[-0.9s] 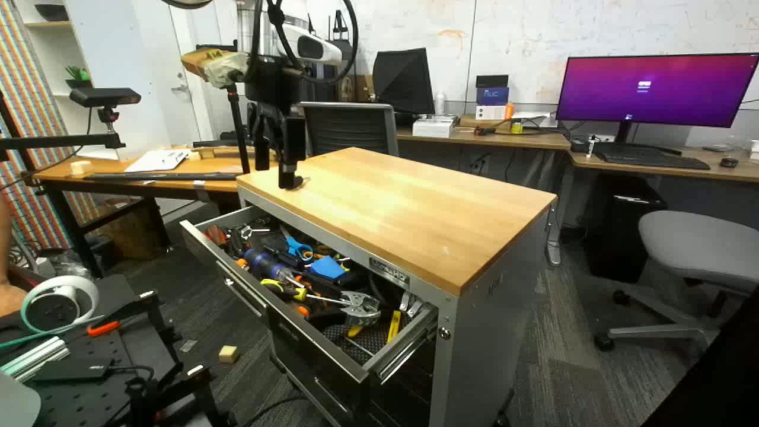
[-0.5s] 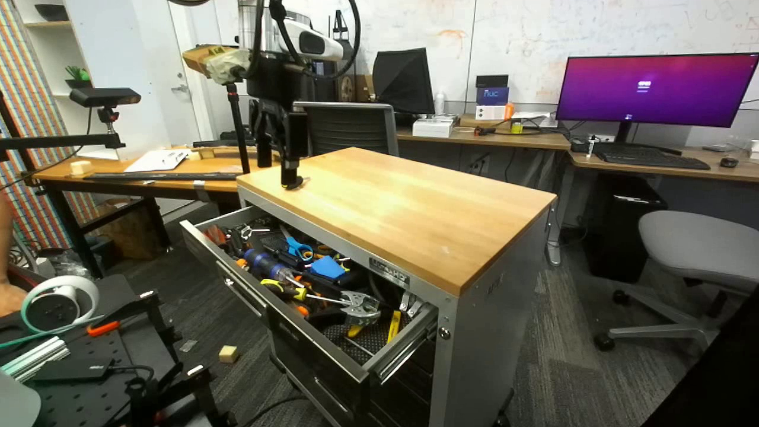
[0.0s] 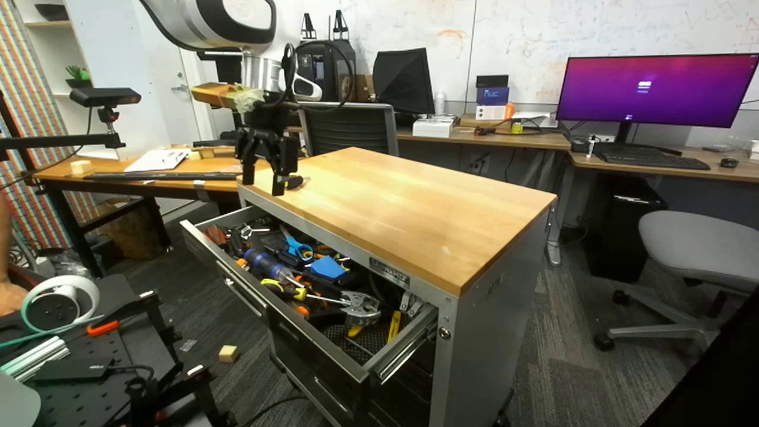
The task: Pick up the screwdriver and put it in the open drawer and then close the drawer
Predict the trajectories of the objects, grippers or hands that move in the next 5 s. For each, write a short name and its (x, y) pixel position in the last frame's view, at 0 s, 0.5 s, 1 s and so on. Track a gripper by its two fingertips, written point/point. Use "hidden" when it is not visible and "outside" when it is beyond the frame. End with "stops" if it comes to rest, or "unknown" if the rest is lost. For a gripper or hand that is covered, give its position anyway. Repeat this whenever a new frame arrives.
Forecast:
black and yellow screwdriver: (293, 181) (293, 181) (290, 182) (287, 182) (280, 185) (246, 207) (259, 234) (266, 244) (267, 246) (267, 246) hidden
black metal tool drawer: (306, 292) (306, 292) (306, 292) (306, 292) (306, 292) (306, 292) (306, 292) (306, 292) (306, 292) (311, 288) (323, 281)
gripper: (278, 196)/(250, 187) (289, 187)/(261, 184) (303, 183)/(278, 182) (303, 187)/(290, 185) (290, 190)/(279, 190) (252, 215)/(238, 214) (272, 216)/(253, 217) (292, 218)/(249, 221) (260, 272)/(220, 271) (241, 293)/(232, 291) (261, 280)/(261, 280)

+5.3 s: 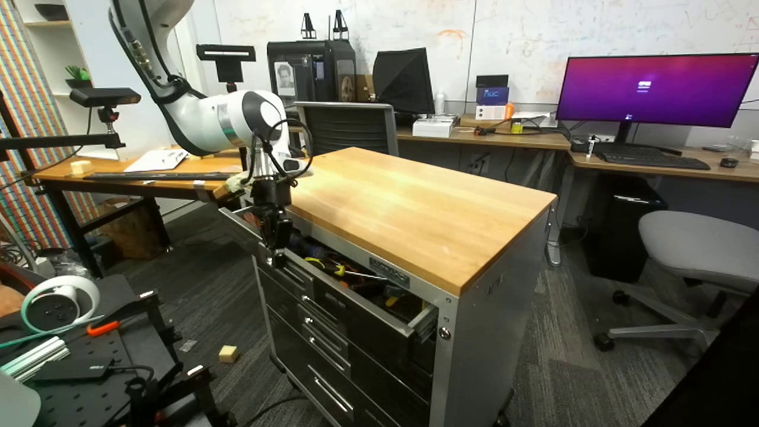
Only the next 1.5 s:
black metal tool drawer: (330, 278) (341, 271) stops
gripper: (280, 268)/(280, 268) (305, 254)/(305, 254) (302, 246)/(301, 247) (294, 209)/(282, 213)

